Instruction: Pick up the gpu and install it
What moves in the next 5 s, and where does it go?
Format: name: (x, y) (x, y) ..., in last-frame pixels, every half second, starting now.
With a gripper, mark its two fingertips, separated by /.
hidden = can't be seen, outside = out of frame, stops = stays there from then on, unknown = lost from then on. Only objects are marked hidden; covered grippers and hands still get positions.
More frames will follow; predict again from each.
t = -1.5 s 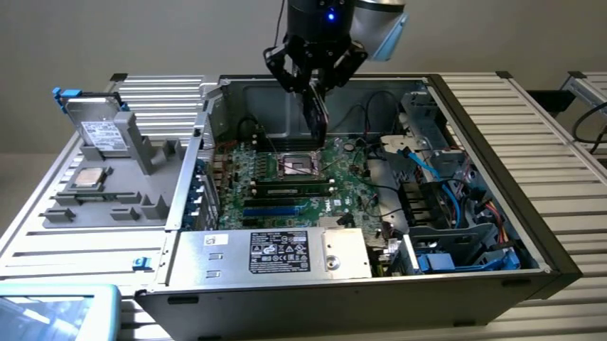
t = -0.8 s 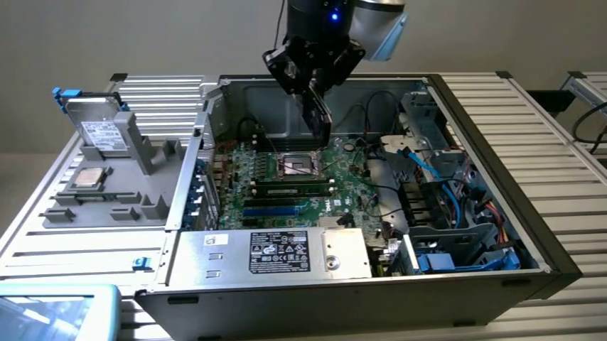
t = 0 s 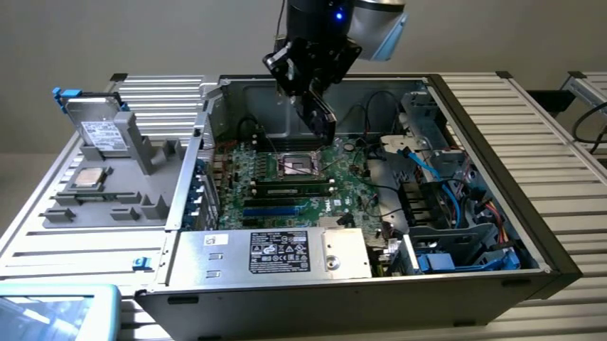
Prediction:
graphics card: (310, 109) (309, 108) (307, 108) (306, 107) (304, 107) (302, 107) (301, 107) (300, 107) stops

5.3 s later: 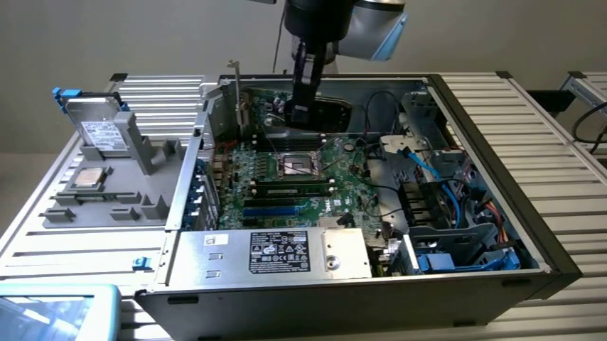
graphics card: (296, 110) (299, 112) (301, 114) (301, 117) (300, 119) (299, 120) (295, 122) (290, 125) (286, 130) (282, 136) (279, 142)
gripper: (301, 110)/(300, 118) (306, 112)/(306, 120) (309, 115)/(309, 122) (308, 118)/(309, 126) (307, 119)/(308, 127) (306, 119)/(307, 127) (301, 122)/(302, 129) (297, 125)/(298, 133) (293, 129)/(293, 137) (289, 136)/(289, 144) (286, 142)/(286, 150)

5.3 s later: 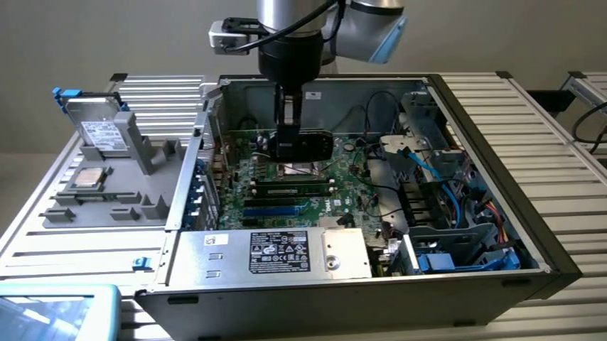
graphics card: (277, 145) (274, 150) (273, 156) (272, 163) (272, 170) (271, 176) (271, 183) (269, 188) (267, 191) stops
gripper: (285, 145)/(285, 153) (281, 148)/(281, 157) (280, 155)/(280, 163) (280, 163)/(280, 172) (280, 172)/(280, 181) (279, 179)/(279, 189) (279, 184)/(279, 193) (277, 187)/(277, 197) (274, 190)/(274, 199) stops

